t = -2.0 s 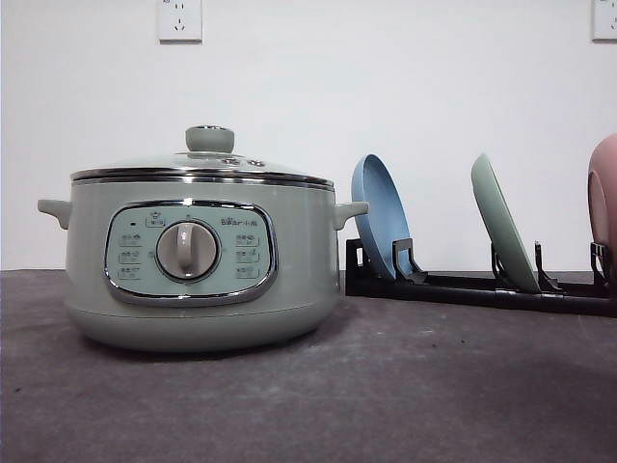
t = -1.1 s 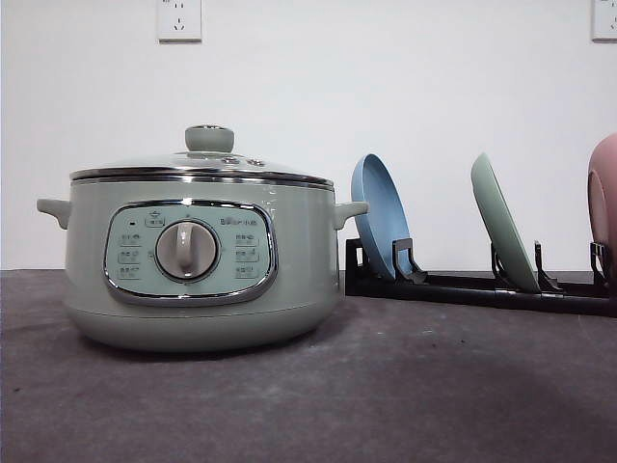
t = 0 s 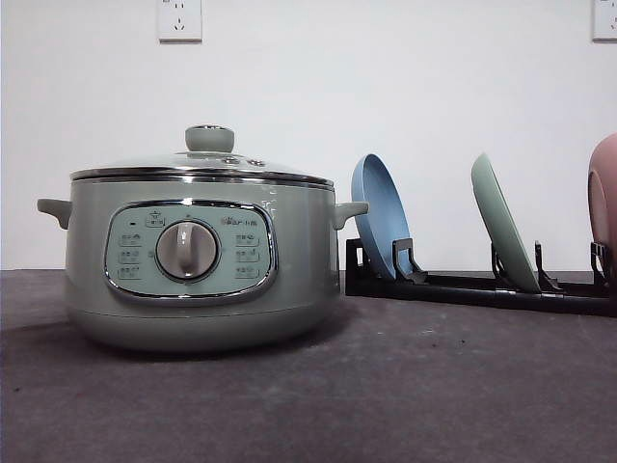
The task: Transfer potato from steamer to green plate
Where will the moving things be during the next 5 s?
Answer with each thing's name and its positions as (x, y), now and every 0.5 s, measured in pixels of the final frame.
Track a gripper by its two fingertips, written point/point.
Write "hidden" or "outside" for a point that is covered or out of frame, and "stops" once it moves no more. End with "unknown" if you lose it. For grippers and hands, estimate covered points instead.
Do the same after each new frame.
green plate: (504, 223) (504, 223) (504, 223) (504, 223) (504, 223) (504, 223) (504, 223) (504, 223) (503, 220) (497, 186) (506, 140)
right gripper: outside outside outside outside (484, 44)/(537, 68) (466, 102)/(516, 122) (459, 159)/(504, 173) (470, 177)/(496, 179) (467, 175)/(487, 170) (465, 136)/(483, 131) (471, 93)/(484, 87)

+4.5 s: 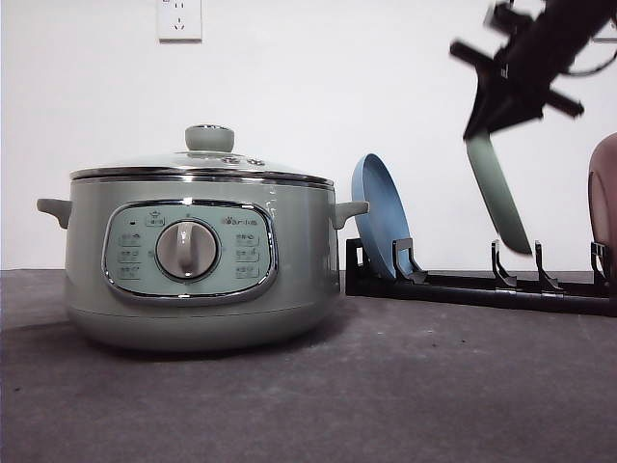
green plate: (496, 189) (506, 143) (515, 97) (508, 160) (490, 298) (488, 344) (490, 367) stops
right gripper: (465, 139)/(483, 134) (471, 96)/(484, 90) (477, 54)/(485, 46) (472, 140)/(478, 130) (461, 312)/(465, 299) (460, 356)/(464, 344) (462, 368)/(466, 358) (367, 131)/(401, 133) outside outside outside

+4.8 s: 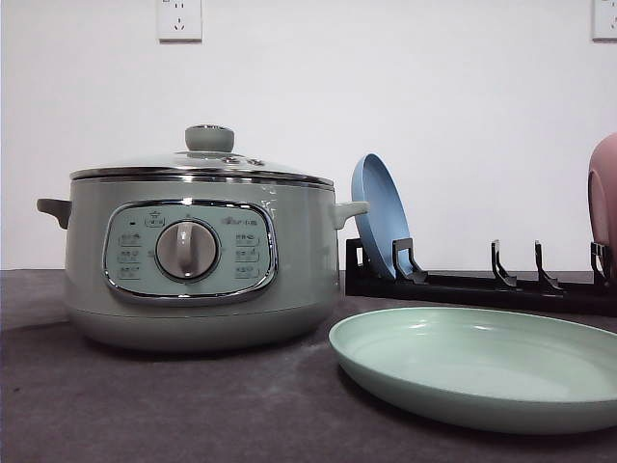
glass steamer lid with knob: (203, 163) (203, 163) (203, 163) (203, 163) (203, 163) (203, 163) (201, 157) (140, 112) (49, 56) (12, 47) (12, 47)
left gripper: outside outside outside (183, 137)/(243, 120) (188, 147)/(238, 140) (191, 150)/(234, 147) (186, 140)/(230, 134) (124, 90)/(168, 85) (33, 28)/(76, 26) (0, 17)/(33, 14) (0, 17)/(33, 14)
right gripper: outside outside outside (337, 0)/(391, 2) (337, 0)/(391, 2) (337, 0)/(391, 1) (337, 0)/(390, 1) (337, 0)/(390, 2) (336, 0)/(388, 7) (297, 8)/(347, 33) (225, 71)/(276, 101)

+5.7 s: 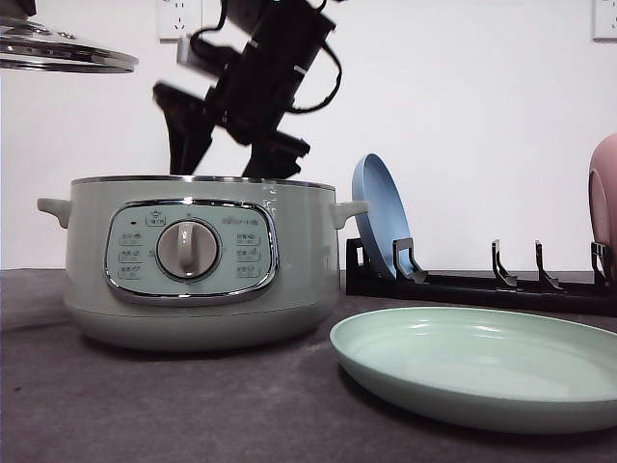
glass steamer lid with knob: (12, 47) (12, 47) (17, 46) (28, 44) (39, 41) (58, 39) (85, 36) (100, 35) (115, 32) (140, 27) (172, 70)
orange-brown potato: hidden hidden hidden hidden (341, 12) (385, 85) (466, 224) (489, 316) (490, 333) stops
left gripper: (0, 17)/(33, 14) (0, 17)/(33, 14) (3, 16)/(39, 13) (9, 15)/(52, 11) (15, 13)/(64, 9) (33, 10)/(85, 7) (62, 6)/(114, 2) outside outside outside (156, 45)/(208, 41)
right gripper: (174, 203)/(232, 198) (181, 230)/(232, 232) (207, 199)/(258, 201) (253, 120)/(309, 118) (298, 40)/(359, 36) (357, 83)/(423, 77) (433, 223)/(505, 216) (453, 319)/(531, 313) (447, 328)/(534, 329) (429, 213)/(524, 222) (454, 53)/(546, 72)

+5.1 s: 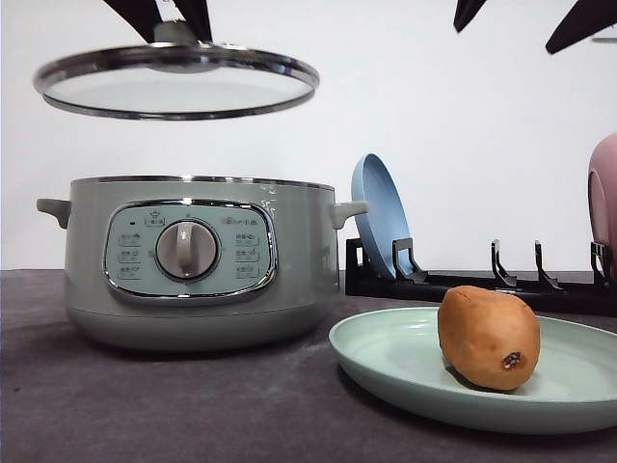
glass steamer lid with knob: (176, 77) (196, 123) (201, 147) (202, 156) (206, 157) (203, 160) stops
left gripper: (156, 45)/(208, 41) (180, 98)/(227, 93) (187, 127)/(233, 124) (188, 139)/(235, 137) (191, 140)/(238, 137) (190, 144)/(236, 142) (193, 149)/(238, 147) (191, 145)/(255, 140) (186, 24)/(253, 0) outside outside
right gripper: (458, 31)/(550, 51) (469, 17)/(561, 39) (470, 19)/(562, 41) (472, 20)/(564, 41) (474, 21)/(566, 41) (474, 21)/(567, 41) (474, 21)/(566, 41) (473, 25)/(565, 45) (466, 28)/(554, 60) (457, 19)/(543, 82) (502, 52)/(519, 64)

